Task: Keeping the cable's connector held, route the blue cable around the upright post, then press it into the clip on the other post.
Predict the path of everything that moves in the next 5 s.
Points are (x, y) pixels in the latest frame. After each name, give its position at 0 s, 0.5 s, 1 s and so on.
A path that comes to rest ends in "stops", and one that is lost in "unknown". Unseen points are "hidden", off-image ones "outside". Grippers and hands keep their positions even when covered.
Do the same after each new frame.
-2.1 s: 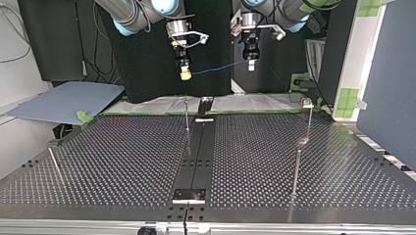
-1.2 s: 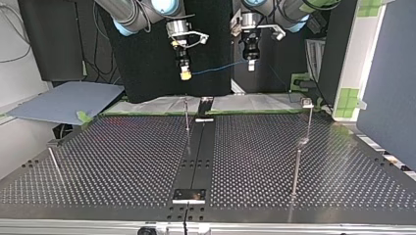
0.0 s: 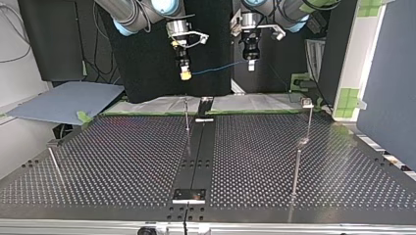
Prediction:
blue cable with connector: (242, 67) (242, 67) (243, 66) (243, 65) (243, 65) (244, 66) (250, 73) (257, 84) (264, 96) (270, 109) (280, 122)
robot's left gripper: (250, 68) (250, 68) (251, 67) (251, 67) (251, 67) (253, 67) (260, 70) (267, 85) (279, 103) (301, 116) (314, 129)
robot's right gripper: (186, 75) (186, 75) (188, 71) (189, 69) (189, 69) (190, 69) (204, 80) (205, 99) (207, 103) (210, 118) (211, 136)

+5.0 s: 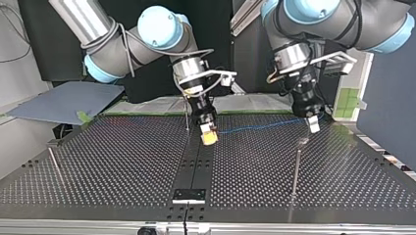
blue cable with connector: (280, 122) (286, 138) (291, 149) (287, 148) (284, 147) (280, 145) (276, 142) (271, 139) (266, 137) (264, 134) (262, 132)
robot's left gripper: (314, 129) (323, 150) (343, 175) (352, 181) (323, 176) (315, 177) (311, 173) (297, 165) stops
robot's right gripper: (211, 136) (208, 150) (215, 160) (214, 163) (212, 162) (215, 149) (217, 135) (216, 121) (214, 107) (211, 97) (207, 87)

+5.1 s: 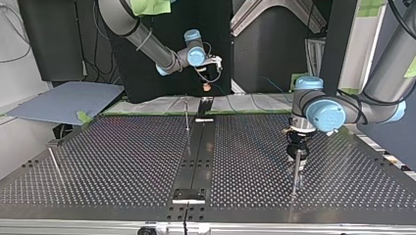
blue cable with connector: (262, 131) (261, 130) (260, 129) (258, 129) (256, 130) (255, 129) (252, 128) (249, 127) stops
robot's left gripper: (295, 164) (295, 164) (295, 163) (295, 163) (295, 163) (298, 162) (296, 161) (296, 160) (297, 157) (296, 151) (291, 145)
robot's right gripper: (207, 85) (203, 79) (197, 75) (192, 77) (183, 83) (177, 86) (172, 76) (162, 67) (154, 66) (160, 66) (162, 65)

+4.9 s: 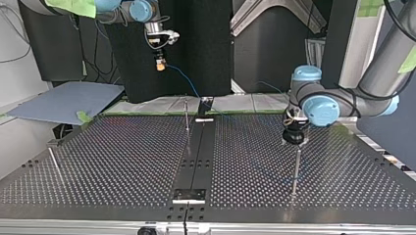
robot's left gripper: (291, 146) (293, 140) (300, 134) (307, 134) (305, 131) (310, 127) (320, 129) (323, 141) (318, 150) (309, 146) (300, 130)
robot's right gripper: (161, 65) (163, 65) (164, 65) (165, 65) (165, 66) (166, 67) (167, 66) (170, 66) stops

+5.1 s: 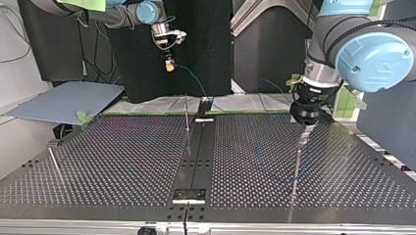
robot's left gripper: (300, 127) (307, 124) (317, 124) (316, 124) (297, 132) (269, 143) (257, 152) (252, 152) (263, 156) (252, 150) (256, 147)

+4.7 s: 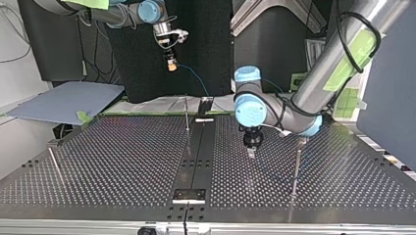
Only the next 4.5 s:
robot's left gripper: (253, 150) (256, 147) (256, 138) (251, 128) (241, 116) (231, 112) (222, 101) (212, 93) (207, 83) (199, 80)

